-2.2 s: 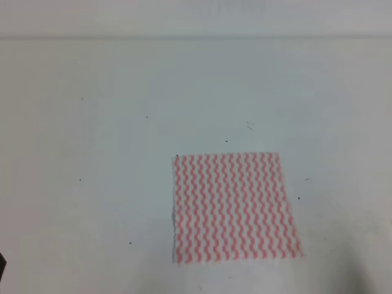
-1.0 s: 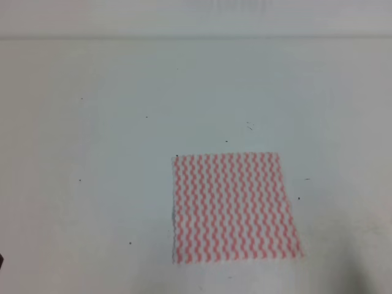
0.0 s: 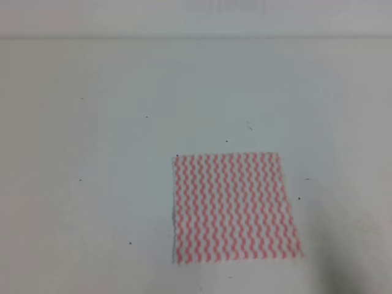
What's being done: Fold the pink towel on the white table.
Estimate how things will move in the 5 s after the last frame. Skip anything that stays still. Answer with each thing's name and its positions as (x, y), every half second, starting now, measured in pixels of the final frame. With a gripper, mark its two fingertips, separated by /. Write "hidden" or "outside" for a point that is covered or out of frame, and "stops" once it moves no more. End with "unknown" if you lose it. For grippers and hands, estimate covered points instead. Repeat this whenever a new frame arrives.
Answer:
pink zigzag towel: (233, 208) (233, 208) (233, 208) (233, 208) (233, 208) (233, 208) (233, 208) (233, 208) (233, 208) (231, 205) (227, 201)
robot's left gripper: outside (13, 204)/(14, 203) (72, 199)/(72, 199) (119, 197)/(120, 198) (122, 199)/(122, 199) (123, 202)/(124, 202) (123, 202)/(123, 202) (125, 204)/(125, 204) (126, 205)/(126, 205) stops
robot's right gripper: outside outside outside (359, 220)/(359, 220) (293, 247)/(293, 247) (303, 242)/(322, 249) (292, 255)/(324, 272) (281, 254)/(314, 270) (285, 262)/(307, 273) (293, 263)/(294, 263) (274, 227)/(274, 227)

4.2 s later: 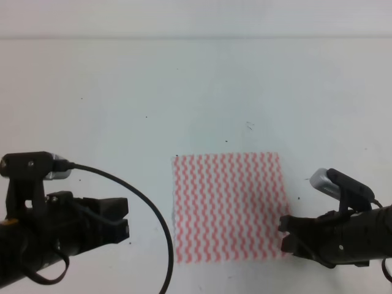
pink zigzag towel: (233, 208) (229, 204) (226, 199) (224, 196) (224, 195) (225, 196) (225, 195) (225, 194) (225, 193) stops
robot's left gripper: (126, 206)/(126, 206) (128, 209)/(128, 209) (131, 214)/(131, 214) (163, 220)/(166, 224) (181, 225)/(195, 274) (185, 215)/(198, 262) (182, 219)/(191, 265) (183, 219)/(193, 263) (176, 220)/(184, 260) (177, 230)/(181, 249) (182, 241)/(182, 241)
robot's right gripper: (287, 264)/(303, 272) (282, 252)/(282, 252) (276, 214)/(277, 214) (275, 199)/(276, 199) (276, 196)/(276, 196) (276, 198)/(276, 198) stops

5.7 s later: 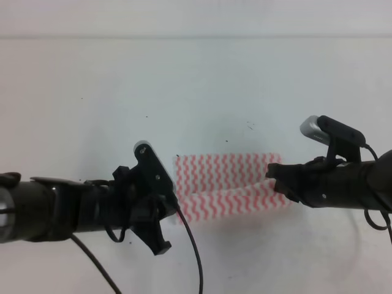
pink zigzag towel: (230, 186) (230, 185) (231, 182) (232, 181) (231, 180) stops
robot's left gripper: (182, 206)/(182, 206) (181, 196)/(181, 196) (183, 183)/(183, 183) (184, 186)/(184, 186) (186, 181)/(186, 181) (185, 166)/(185, 166) (185, 175)/(185, 175) (185, 172)/(185, 172) (186, 169)/(186, 169) (187, 163)/(187, 163) (183, 164)/(183, 164)
robot's right gripper: (280, 185)/(280, 185) (281, 190)/(281, 190) (276, 180)/(276, 180) (276, 176)/(277, 176) (272, 170)/(272, 170) (274, 168)/(274, 169) (279, 170)/(279, 170) (273, 166)/(274, 166) (271, 166)/(271, 166) (270, 161)/(270, 161) (272, 161)/(272, 161)

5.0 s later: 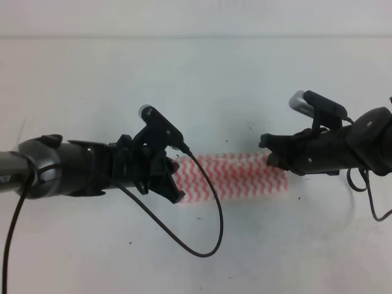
robot's left gripper: (183, 164)/(183, 164) (166, 145)/(191, 171) (196, 145)/(202, 149) (200, 178)/(201, 179) (199, 185)/(200, 186) (199, 185)/(200, 186) (198, 184)/(199, 185) (198, 183)/(199, 185) (200, 159)/(201, 160) stops
robot's right gripper: (272, 161)/(272, 161) (271, 162)/(271, 162) (271, 161)/(271, 162) (271, 161)/(271, 161) (267, 149)/(286, 159) (260, 127)/(269, 131) (261, 147)/(261, 147) (281, 144)/(281, 144) (268, 146)/(268, 146) (276, 184)/(276, 184) (277, 182)/(277, 182)

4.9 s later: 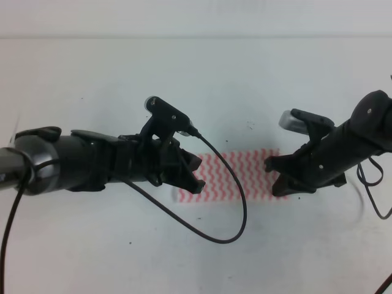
robot's left gripper: (199, 162)/(200, 163) (200, 163)/(201, 164) (201, 163)/(202, 164) (201, 170)/(202, 171) (205, 187)/(206, 188) (194, 202)/(195, 203) (193, 188)/(194, 188) (190, 196)/(191, 197) (185, 160)/(185, 160) (188, 170)/(188, 170) (188, 180)/(188, 180)
robot's right gripper: (276, 191)/(276, 191) (264, 180)/(265, 180) (266, 199)/(266, 199) (248, 177)/(248, 178) (249, 192)/(249, 192) (249, 193)/(249, 193) (247, 190)/(247, 190) (244, 178)/(244, 178) (277, 150)/(277, 150) (284, 157)/(285, 157) (276, 151)/(292, 155)

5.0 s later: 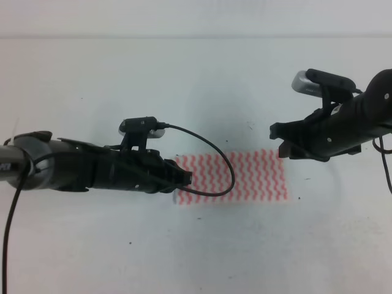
pink zigzag towel: (232, 178) (232, 178) (232, 178) (232, 178) (232, 178) (232, 178) (231, 178) (229, 178) (217, 177) (213, 176) (212, 177)
robot's left gripper: (188, 180)/(188, 180) (190, 181)/(190, 181) (190, 182)/(190, 182) (192, 183)/(192, 183) (193, 183)/(193, 183) (193, 184)/(193, 184) (194, 187)/(194, 187) (192, 193)/(192, 193) (192, 193)/(192, 193) (192, 182)/(192, 182) (190, 192)/(190, 192)
robot's right gripper: (276, 151)/(292, 155) (271, 165)/(291, 171) (267, 172)/(287, 177) (270, 176)/(290, 181) (274, 186)/(294, 192) (266, 185)/(286, 191) (274, 197)/(281, 199) (270, 173)/(270, 173) (236, 156)/(236, 156) (227, 158)/(227, 158) (227, 159)/(227, 159)

